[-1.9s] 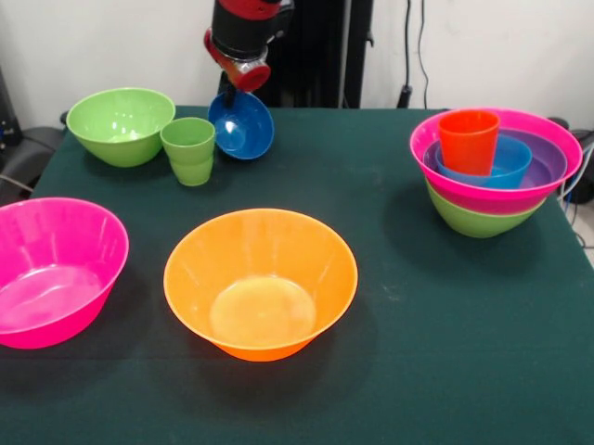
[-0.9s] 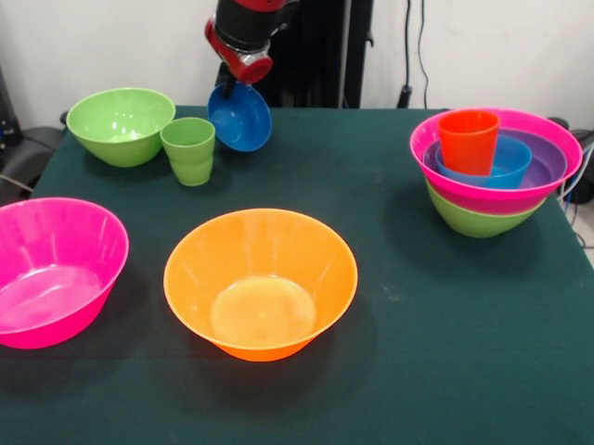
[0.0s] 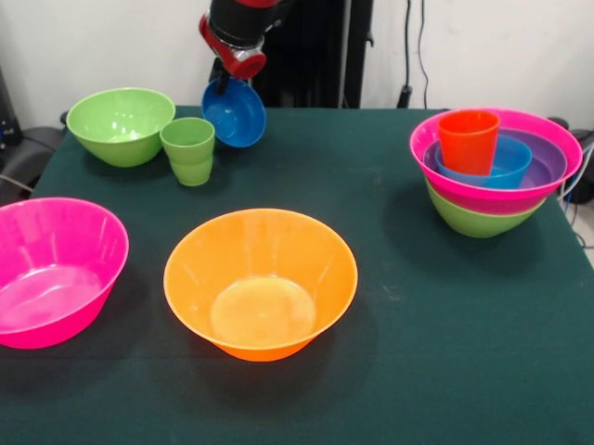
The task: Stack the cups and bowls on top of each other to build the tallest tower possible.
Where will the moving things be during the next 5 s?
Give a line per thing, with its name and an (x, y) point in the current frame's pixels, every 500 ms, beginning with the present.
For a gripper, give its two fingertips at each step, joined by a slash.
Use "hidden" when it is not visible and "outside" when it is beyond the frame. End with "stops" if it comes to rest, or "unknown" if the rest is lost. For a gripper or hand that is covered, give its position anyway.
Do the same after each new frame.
dark blue bowl: (234, 112) (234, 112) (234, 112) (234, 112) (234, 112) (234, 112) (234, 112) (232, 113) (231, 114) (233, 110) (247, 86)
gripper: (217, 92)/(217, 92) (217, 92)/(217, 92) (217, 92)/(217, 92) (217, 92)/(217, 92) (217, 92)/(217, 92) (217, 92)/(217, 92) (217, 92)/(217, 92) (216, 92)/(216, 92) (217, 92)/(217, 92) (216, 91)/(216, 91) (227, 69)/(227, 69)

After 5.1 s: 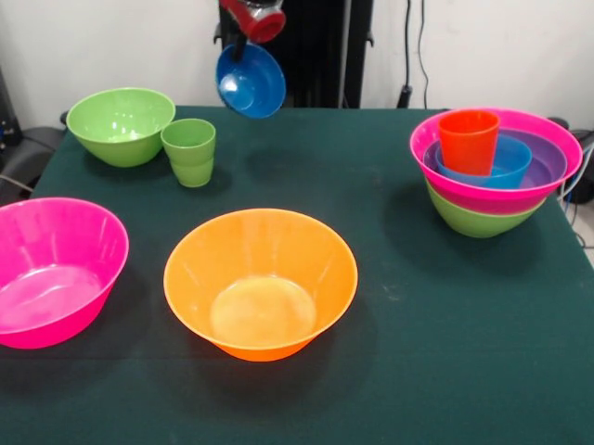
dark blue bowl: (251, 81) (268, 58) (292, 56) (316, 80) (390, 84) (483, 55) (520, 31) (505, 49) (478, 65) (464, 73) (462, 81)
gripper: (235, 57)/(235, 57) (255, 30)/(255, 30) (275, 37)/(275, 37) (297, 68)/(297, 68) (368, 77)/(368, 77) (451, 46)/(451, 46) (482, 30)/(482, 30) (464, 54)/(464, 54) (442, 69)/(442, 69) (429, 78)/(429, 78) (428, 86)/(428, 86)

